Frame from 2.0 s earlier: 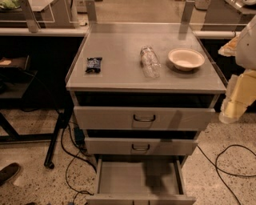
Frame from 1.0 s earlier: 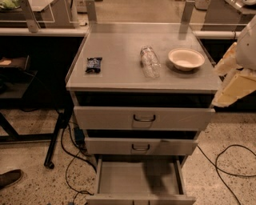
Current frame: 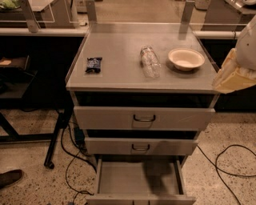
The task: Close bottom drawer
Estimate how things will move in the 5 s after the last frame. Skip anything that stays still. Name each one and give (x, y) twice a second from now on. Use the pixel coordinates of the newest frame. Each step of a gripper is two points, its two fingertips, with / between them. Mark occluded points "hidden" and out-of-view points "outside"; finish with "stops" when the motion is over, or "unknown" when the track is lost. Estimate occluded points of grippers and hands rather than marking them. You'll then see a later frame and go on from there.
robot gripper with yellow fingers: (214, 88)/(214, 85) (205, 113)/(205, 109) (197, 135)/(198, 131) (190, 155)/(191, 151) (182, 177)/(182, 173) (181, 182)/(181, 178) (176, 192)/(176, 189) (174, 196)/(175, 193) (172, 199)/(173, 196) (171, 203)/(172, 200) (170, 203)/(171, 202)

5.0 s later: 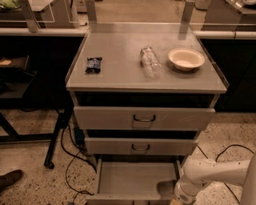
grey drawer with dark handle: (140, 183) (140, 183) (140, 183) (140, 183) (140, 183) (140, 179) (140, 177) (139, 175) (139, 174) (139, 174) (139, 171)
robot gripper with yellow fingers: (170, 203)/(171, 202) (169, 203)/(170, 203) (168, 203)/(169, 203) (167, 203)/(168, 203) (166, 203)/(167, 201) (164, 203)/(164, 200) (162, 201)/(163, 199) (161, 199)/(162, 196) (161, 198)/(162, 195) (158, 203)/(163, 193) (157, 203)/(164, 192)

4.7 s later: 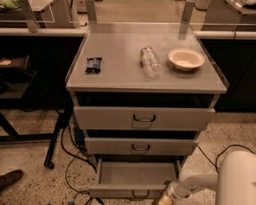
grey drawer with dark handle: (139, 174) (139, 170) (139, 166) (138, 164) stops
robot gripper with yellow fingers: (158, 203)/(164, 192) (157, 203)/(165, 191) (157, 203)/(165, 190) (158, 203)/(165, 191) (161, 198)/(162, 195) (160, 196)/(160, 194) (156, 193)/(157, 191) (153, 189)/(154, 187) (151, 185)/(152, 183) (150, 183)/(151, 180) (150, 183)/(151, 180)

